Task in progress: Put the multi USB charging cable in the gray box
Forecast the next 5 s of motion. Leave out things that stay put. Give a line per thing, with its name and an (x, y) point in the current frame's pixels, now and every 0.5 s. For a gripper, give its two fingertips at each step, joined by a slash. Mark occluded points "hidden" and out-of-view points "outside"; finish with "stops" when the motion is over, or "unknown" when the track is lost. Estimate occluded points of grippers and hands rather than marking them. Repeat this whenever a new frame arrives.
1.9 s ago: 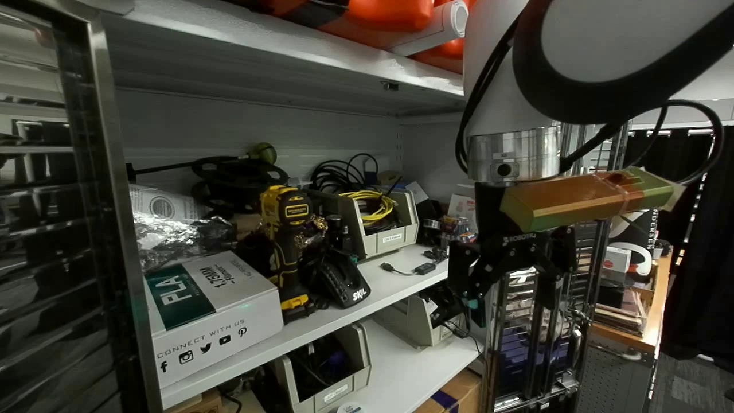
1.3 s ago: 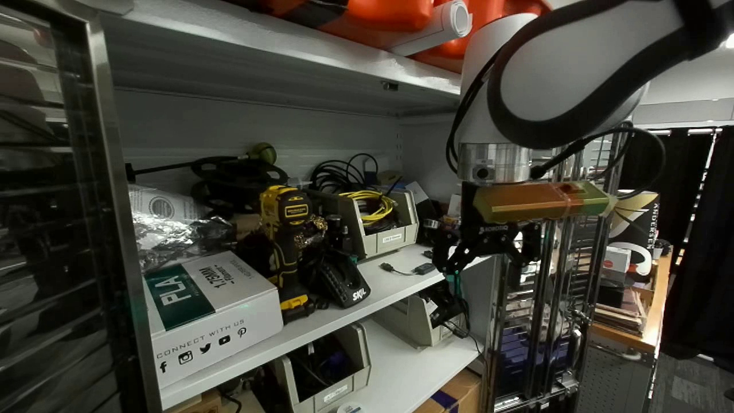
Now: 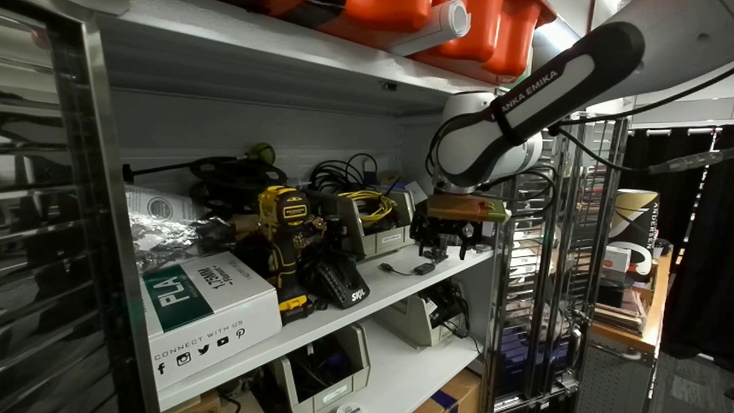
black multi USB charging cable: (411, 270) (411, 270) (411, 270) (411, 270) (411, 270) (410, 270) (407, 269) (404, 274) (420, 276) (439, 267) (430, 248)
gripper: (460, 258)/(422, 255) (445, 257)/(410, 254) (437, 260)/(403, 258) (439, 260)/(404, 259) (442, 268)/(407, 268) (438, 269)/(408, 269) (432, 269)/(412, 269) (430, 268)/(416, 268) (443, 273)/(428, 275) (460, 262)/(444, 263) (449, 223)/(435, 221)

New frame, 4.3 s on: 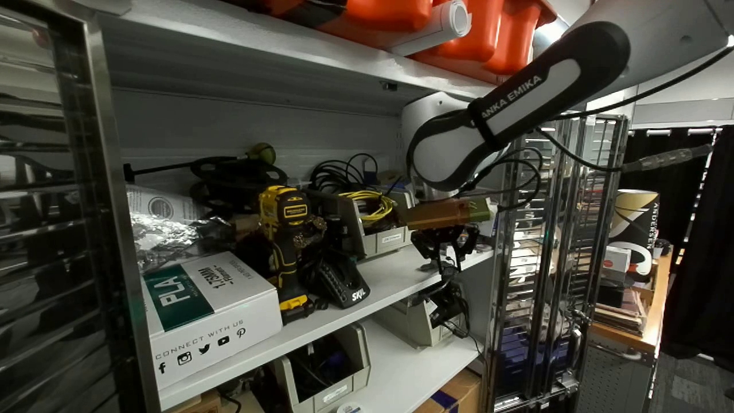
black multi USB charging cable: (442, 271) (434, 260) (420, 219) (398, 193) (373, 183) (358, 200) (358, 208) stops
gripper: (458, 270)/(443, 271) (452, 237)/(437, 236) (446, 199)/(432, 195) (429, 170)/(416, 165) (403, 168)/(393, 163) (388, 185)/(378, 179) (380, 197)/(366, 191) (380, 199)/(351, 185) (399, 207)/(366, 194) (443, 219)/(403, 212) (482, 240)/(435, 238)

